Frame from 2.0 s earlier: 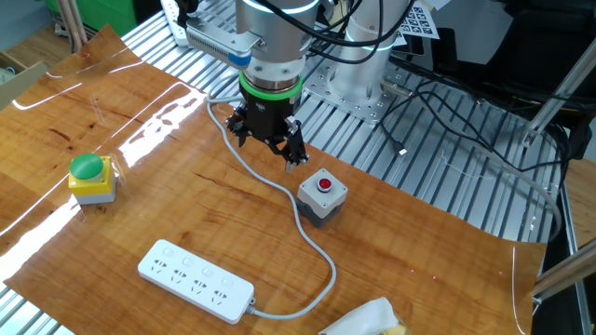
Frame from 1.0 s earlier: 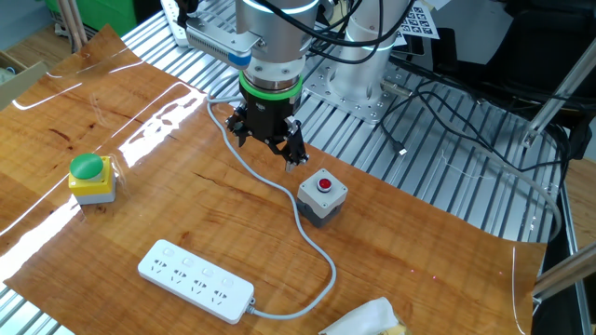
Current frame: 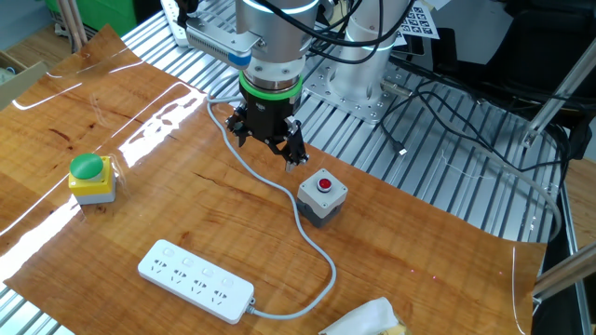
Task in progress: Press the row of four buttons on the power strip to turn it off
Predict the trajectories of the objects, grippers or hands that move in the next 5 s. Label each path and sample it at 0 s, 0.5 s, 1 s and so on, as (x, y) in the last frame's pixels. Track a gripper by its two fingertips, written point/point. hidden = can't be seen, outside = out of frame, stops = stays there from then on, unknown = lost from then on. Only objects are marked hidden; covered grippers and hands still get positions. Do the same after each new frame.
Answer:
gripper: (289, 167)/(243, 144) (289, 167)/(243, 143) (278, 169)/(254, 150) (268, 164)/(267, 162) (271, 173)/(271, 173) (273, 191)/(273, 191) (264, 216)/(264, 216) (257, 235)/(257, 235) (252, 246)/(252, 246) stops

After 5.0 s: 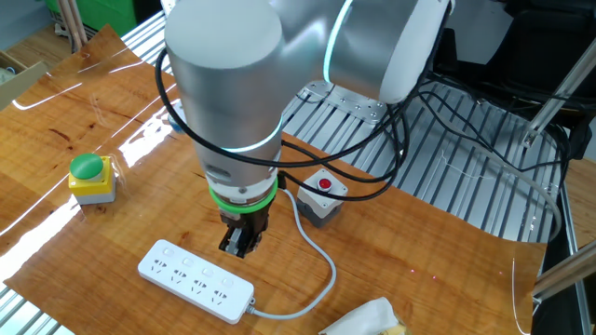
gripper: (252, 246)/(252, 246) (252, 246)/(252, 246) (252, 247)/(252, 247) (252, 248)/(252, 248) (244, 269)/(252, 255) (233, 280)/(247, 259) (224, 303)/(247, 266) (222, 312)/(240, 283) (212, 323)/(230, 294) (207, 325)/(231, 287) (206, 327)/(226, 286)

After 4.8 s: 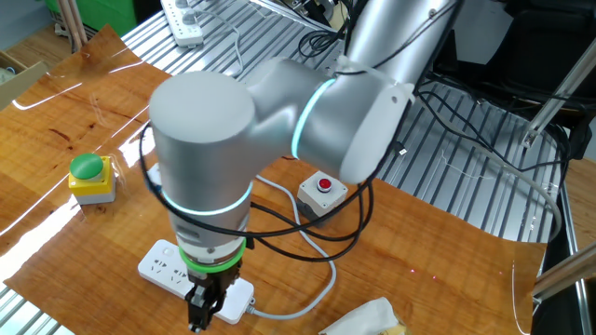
gripper: (206, 326)/(228, 286) (205, 326)/(226, 285) (202, 326)/(223, 285) (204, 324)/(225, 284) (207, 325)/(227, 285) (210, 323)/(229, 283) (210, 323)/(229, 283) (209, 322)/(229, 283) (208, 324)/(229, 285) (206, 320)/(226, 281) (198, 320)/(222, 272)

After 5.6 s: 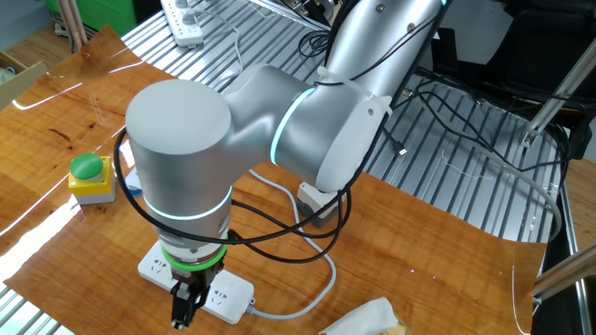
gripper: (188, 320)/(214, 271) (185, 316)/(206, 277) (185, 316)/(206, 277) (185, 316)/(206, 276) (186, 315)/(207, 276) (186, 316)/(208, 277) (188, 314)/(209, 276) (181, 310)/(206, 266) (171, 308)/(198, 259) (158, 307)/(190, 259) (158, 303)/(191, 258)

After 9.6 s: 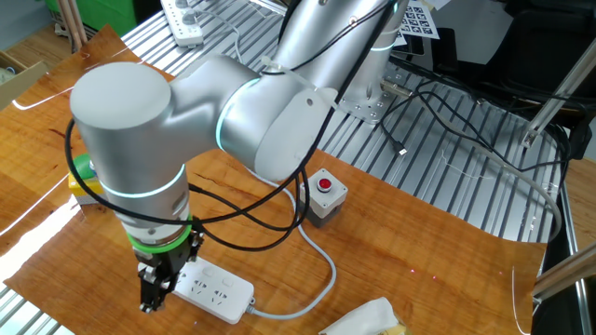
gripper: (161, 307)/(193, 262) (158, 311)/(190, 266) (155, 303)/(186, 256) (155, 301)/(185, 254) (138, 298)/(169, 251) stops

